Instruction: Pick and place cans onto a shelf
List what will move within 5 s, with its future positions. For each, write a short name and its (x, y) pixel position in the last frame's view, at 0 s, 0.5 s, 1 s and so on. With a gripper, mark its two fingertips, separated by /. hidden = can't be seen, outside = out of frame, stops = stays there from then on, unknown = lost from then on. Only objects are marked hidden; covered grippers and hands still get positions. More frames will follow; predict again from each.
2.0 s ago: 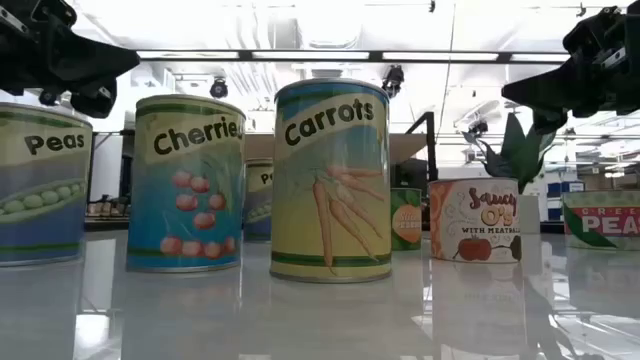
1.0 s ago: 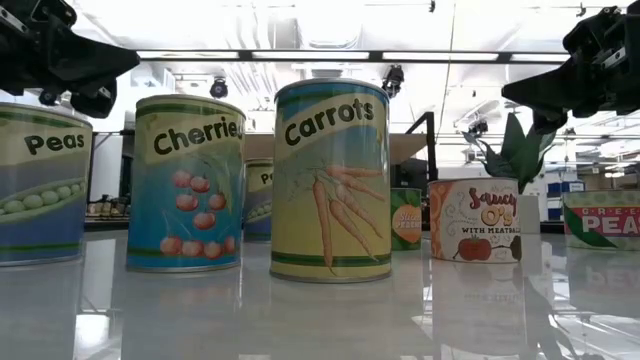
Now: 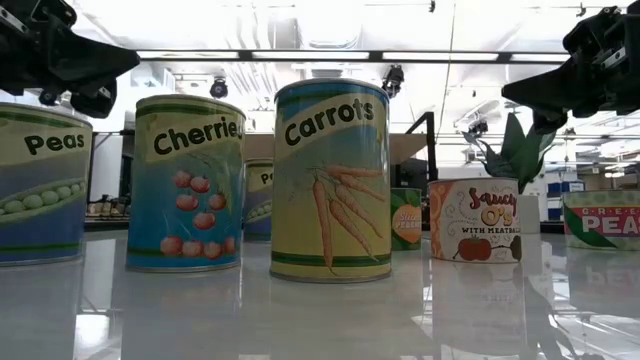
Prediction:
robot's left gripper: (138, 61)/(138, 61) (138, 61)/(138, 61) (138, 61)/(138, 61) (140, 34)/(140, 34) outside outside outside (165, 20)/(165, 20) (201, 65)/(184, 50) (212, 99)/(194, 89) (196, 122)/(193, 121)
robot's right gripper: (510, 116)/(510, 117) (510, 117)/(510, 117) (510, 116)/(510, 117) (509, 113)/(509, 113) (512, 28)/(512, 28) outside outside outside stops

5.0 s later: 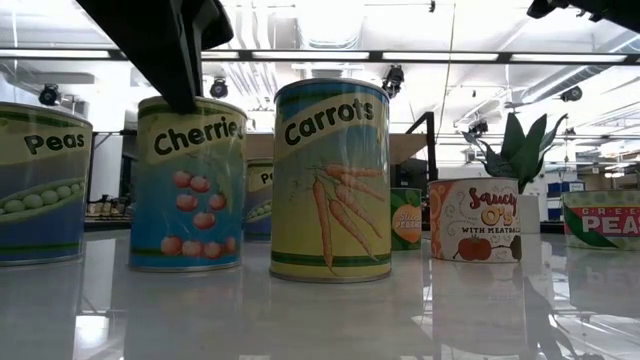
cherries can: (189, 184) (192, 160) (221, 95) (250, 34) (252, 77) (239, 107) (232, 110) (230, 111) (230, 111) (231, 113) (233, 117)
robot's left gripper: (196, 122)/(193, 121) (189, 89)/(189, 89) (213, 14)/(213, 14) outside (244, 46)/(244, 46) (233, 80)/(233, 80) (227, 84)/(227, 84) (227, 84)/(225, 84) (229, 78)/(228, 78) (228, 100)/(228, 100) (230, 103)/(230, 103)

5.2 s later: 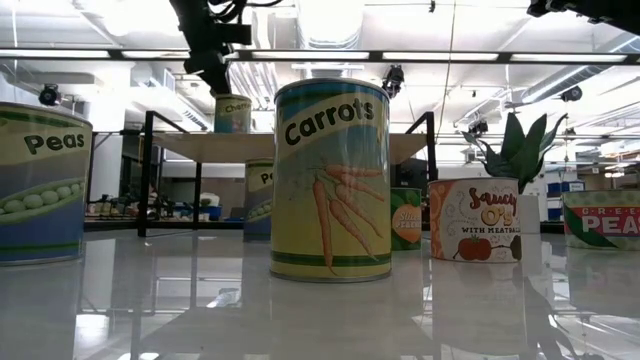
tall blue peas can: (28, 184) (28, 184) (28, 184) (28, 184) (31, 181) (39, 174) (47, 167) (96, 121) (191, 39) (214, 59) (214, 90)
robot's left gripper: (230, 103)/(230, 103) (241, 59)/(241, 59) outside (27, 35)/(27, 34) (21, 95)/outside (44, 114)/(25, 110) (28, 126)/(27, 126) (70, 53)/(70, 53) outside (202, 22)/(202, 22) (207, 55)/(207, 55)

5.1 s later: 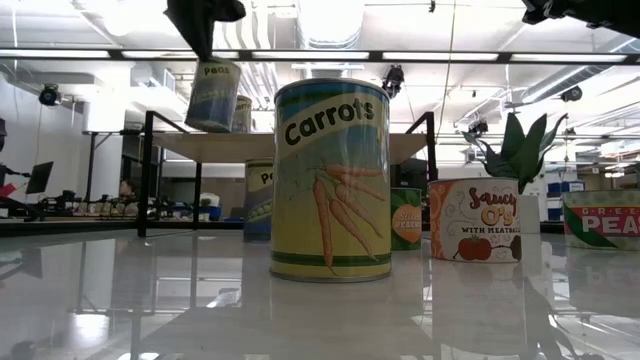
robot's left gripper: (206, 62)/(206, 62) (208, 75)/(208, 75) (207, 76)/(207, 76) (211, 76)/(205, 76) (222, 57)/(217, 56) (233, 50)/(233, 50) (224, 84)/(224, 84) (226, 66)/(226, 66) (244, 15)/(244, 15) (255, 88)/(255, 88) (272, 123)/(272, 123)

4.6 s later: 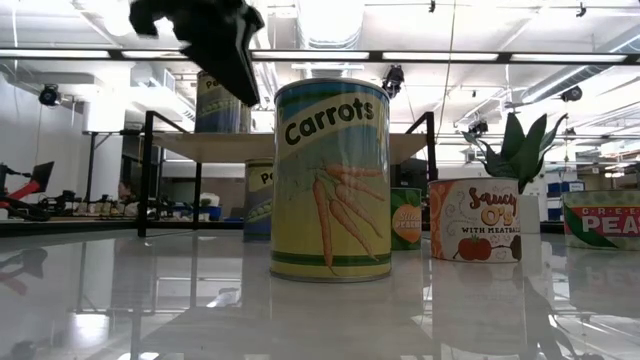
tall blue peas can: (271, 200) (272, 200) (272, 200) (271, 200) (288, 145) (319, 45) (305, 75) (293, 101) (290, 109) (288, 111) (286, 114)
robot's left gripper: (258, 103)/(258, 103) (278, 126)/(278, 127) (270, 165)/(267, 173) (270, 169)/(270, 169) (283, 97)/(283, 97) outside (303, 45)/(303, 45) (294, 72)/(294, 72) (292, 86)/(292, 86) (291, 88)/(291, 88) (289, 91)/(289, 91)

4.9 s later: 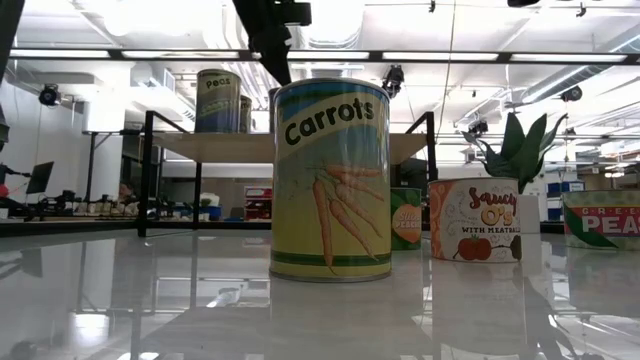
robot's left gripper: (290, 90)/(290, 90) (290, 91)/(290, 91) (289, 91)/(289, 91) (290, 96)/(290, 96) (290, 94)/(291, 95) (290, 60)/(291, 60) outside outside (325, 65)/(312, 50) (328, 92)/(309, 77) (326, 102)/(324, 100)

